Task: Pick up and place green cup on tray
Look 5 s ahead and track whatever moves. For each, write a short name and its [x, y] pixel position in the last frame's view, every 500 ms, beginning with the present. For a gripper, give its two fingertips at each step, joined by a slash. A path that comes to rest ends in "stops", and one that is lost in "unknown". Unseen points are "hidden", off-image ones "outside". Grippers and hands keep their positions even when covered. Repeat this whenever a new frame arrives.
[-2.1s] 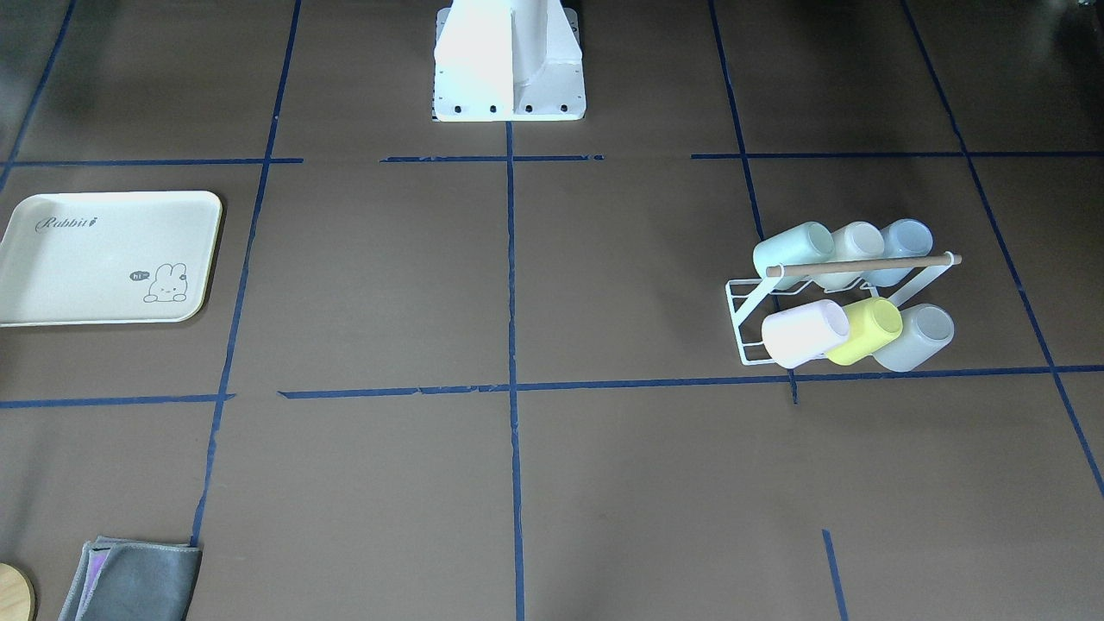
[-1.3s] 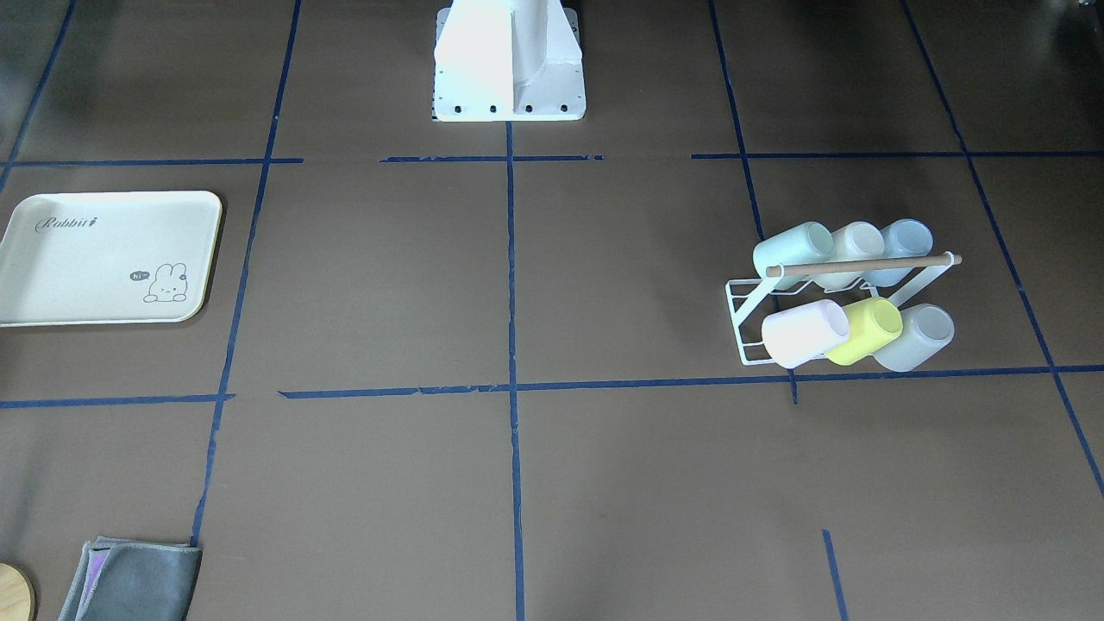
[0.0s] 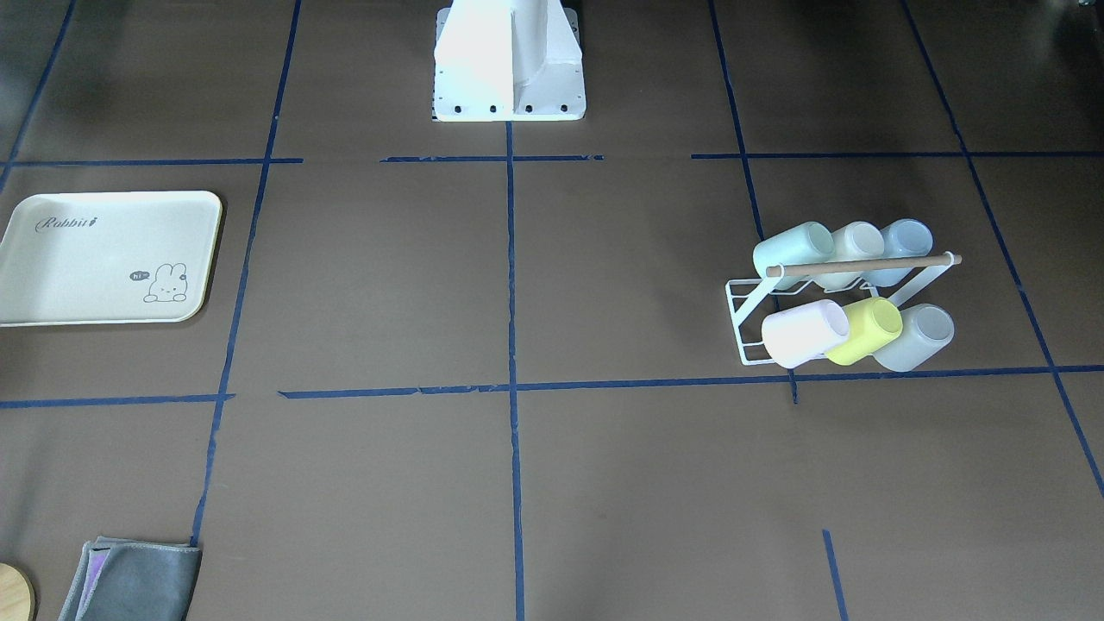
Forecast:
robot's right gripper: outside outside outside outside [8, 243]/outside [39, 252]/outside [46, 253]/outside [41, 253]/outside [39, 253]/[2, 253] [36, 253]/[3, 253] [29, 254]/[8, 255]

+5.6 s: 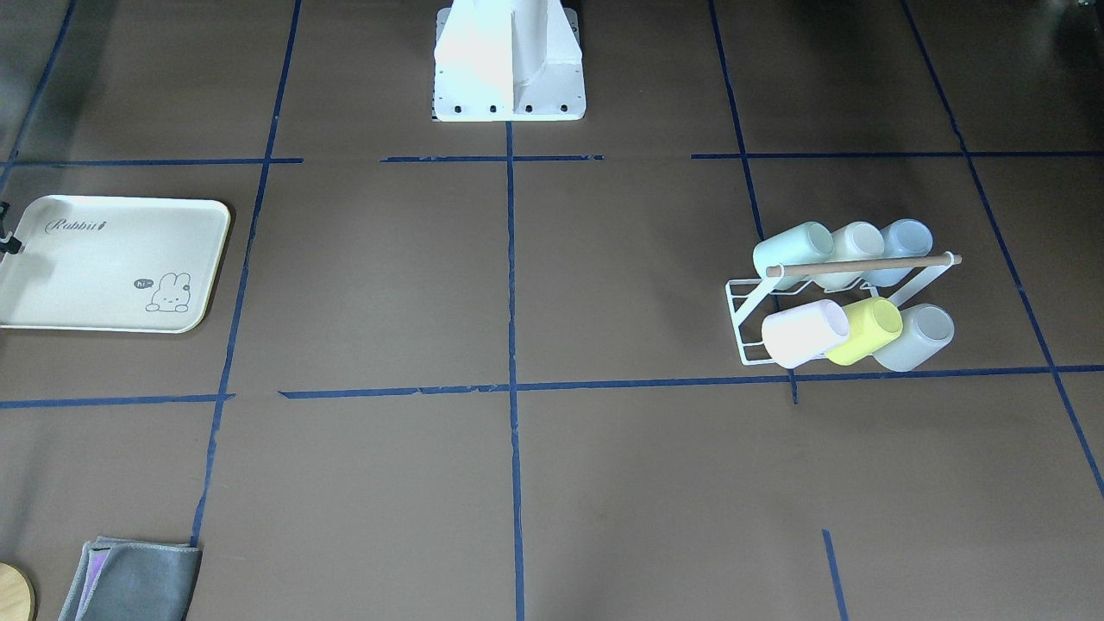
white rabbit tray: [110, 262] [110, 262] [160, 269] [217, 276] [272, 284] [369, 282] [481, 277] [501, 264] [516, 258] [520, 266] [524, 273]
robot's right gripper: [18, 250]/[15, 250] [22, 248]/[20, 248] [31, 234]/[28, 234] [62, 241]/[59, 242] [167, 271]/[165, 272] [282, 270]/[280, 270] [381, 256]/[378, 256] [404, 242]/[401, 242] [415, 242]/[412, 243] [437, 240]/[406, 246] [412, 245]/[355, 253]

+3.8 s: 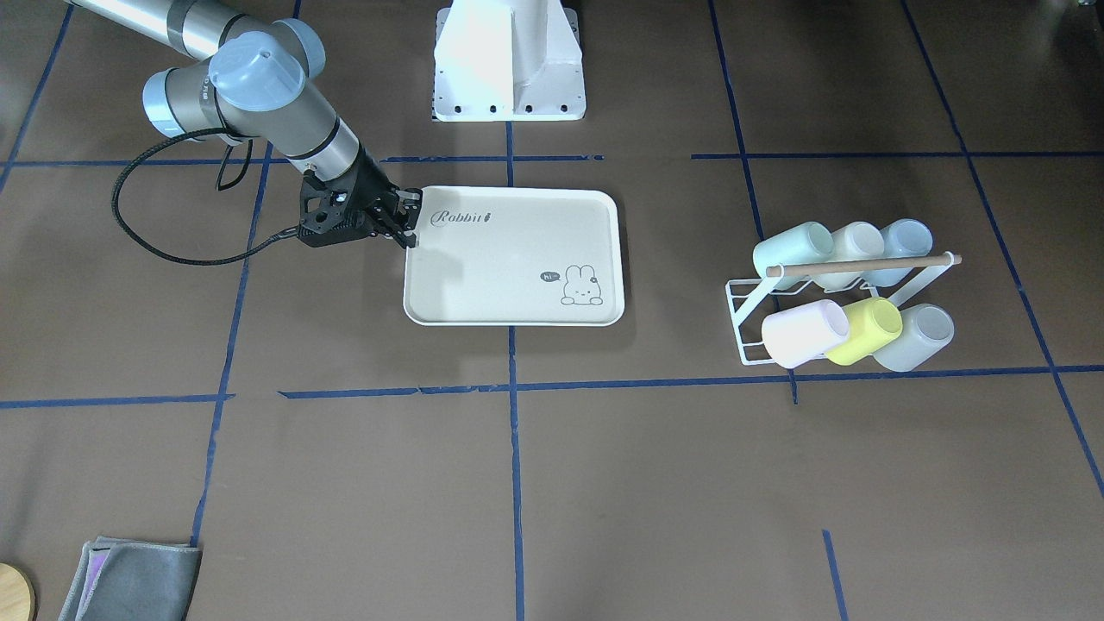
robot's left gripper: outside outside outside outside [1095, 233]/[1011, 210] [1016, 176]/[925, 157] [953, 167]/[882, 150] [869, 165]/[841, 145] [810, 166]/[811, 144] [767, 195]/[791, 167] [760, 225]/[791, 194]
robot's right gripper: [410, 242]/[408, 242] [429, 241]/[416, 244] [430, 241]/[377, 252] [370, 244]/[309, 248] [269, 238]/[198, 242] [197, 235]/[123, 241] [167, 236]/[92, 242] stops

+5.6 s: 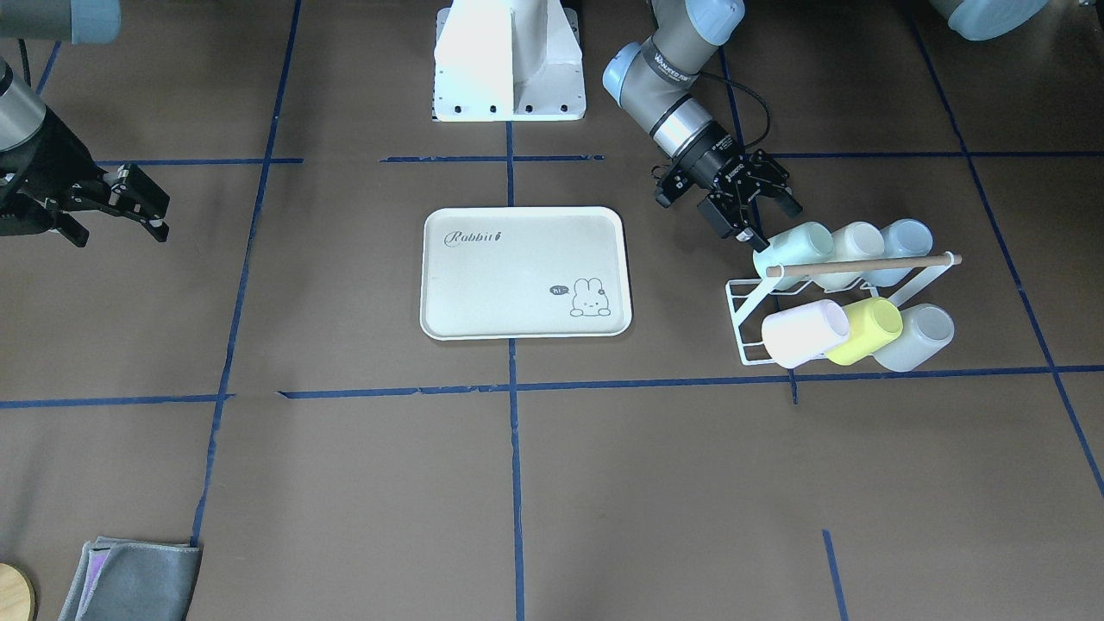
robot's left gripper: [770, 250]/[800, 218] [779, 269]/[806, 236] [786, 276]/[811, 243] [797, 281]/[821, 248] [800, 287]/[824, 255] [805, 286]/[824, 261] [802, 284]/[824, 259] [806, 281]/[831, 254] [807, 272]/[833, 243] stops

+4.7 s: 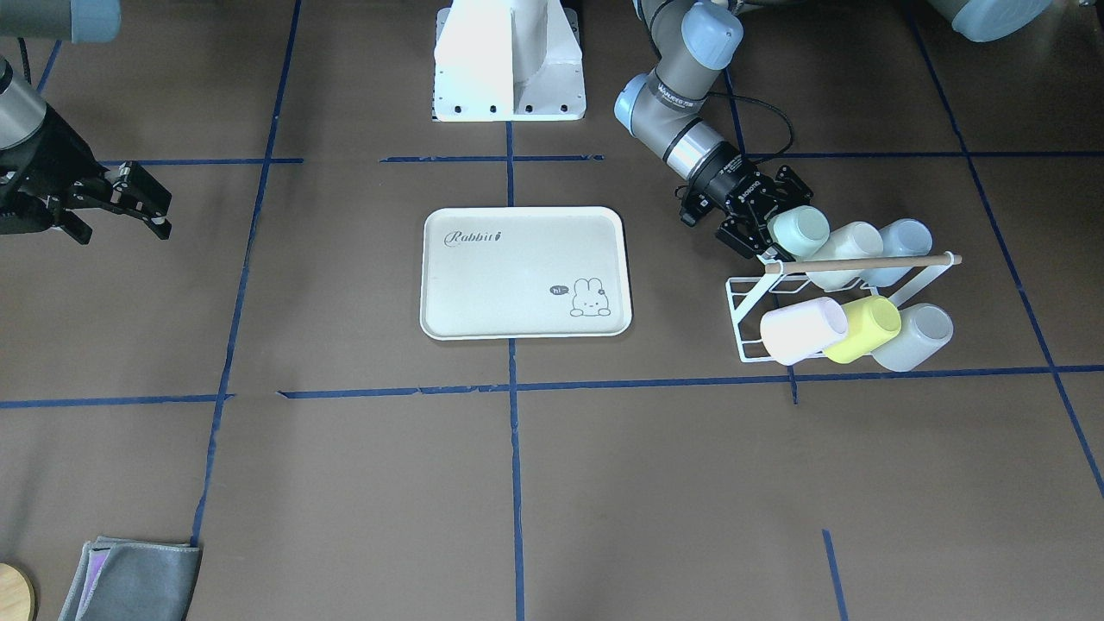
pale green cup: [794, 235] [798, 233] [804, 229] [812, 225] [822, 221] [848, 197] [832, 183] [791, 175] [707, 194] [640, 214] [590, 233]
robot's left gripper: [799, 266]/[826, 238] [803, 265]/[830, 236] [810, 259]/[838, 230] [825, 261]/[853, 231] [830, 253]/[858, 222] [861, 236]/[890, 205] [856, 196]/[876, 177] [789, 200]/[782, 192] [713, 220]/[685, 214] [632, 270]/[593, 258] [589, 280]/[548, 263]

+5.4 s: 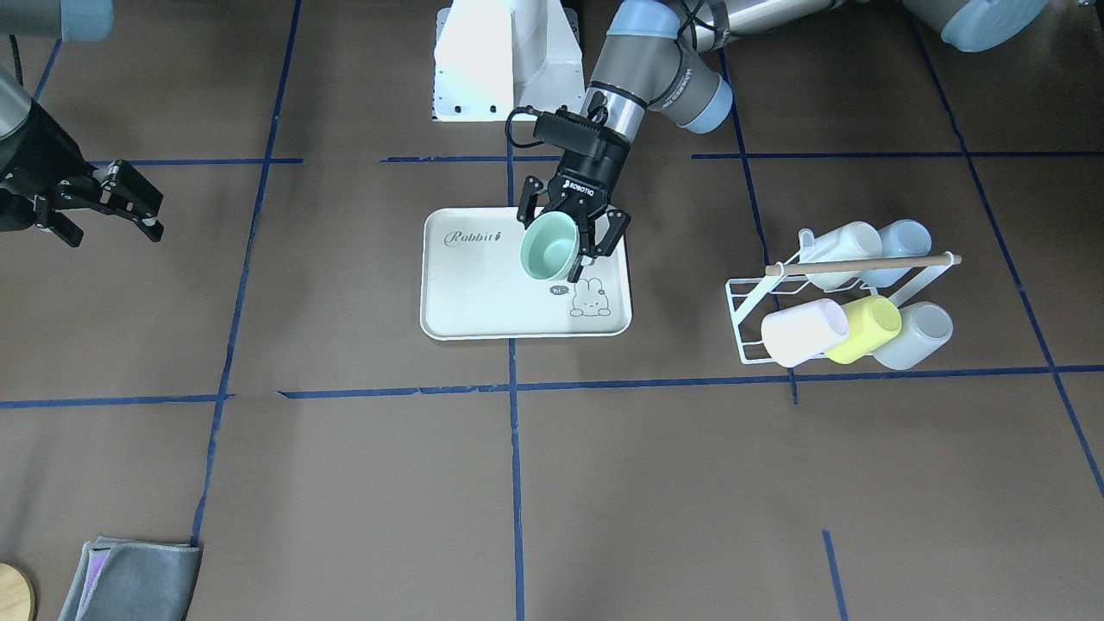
pale green cup: [554, 247] [539, 254] [528, 260] [523, 264] [522, 268] stops
robot's left gripper: [567, 286]/[525, 268] [553, 289]/[512, 271] [536, 297]/[497, 278] [532, 301]/[493, 283] [532, 301]/[493, 283] [534, 300]/[491, 280] [540, 295]/[486, 270] [529, 276]/[472, 247] [531, 261]/[466, 231] [581, 287]/[508, 252] [775, 324]/[687, 285]

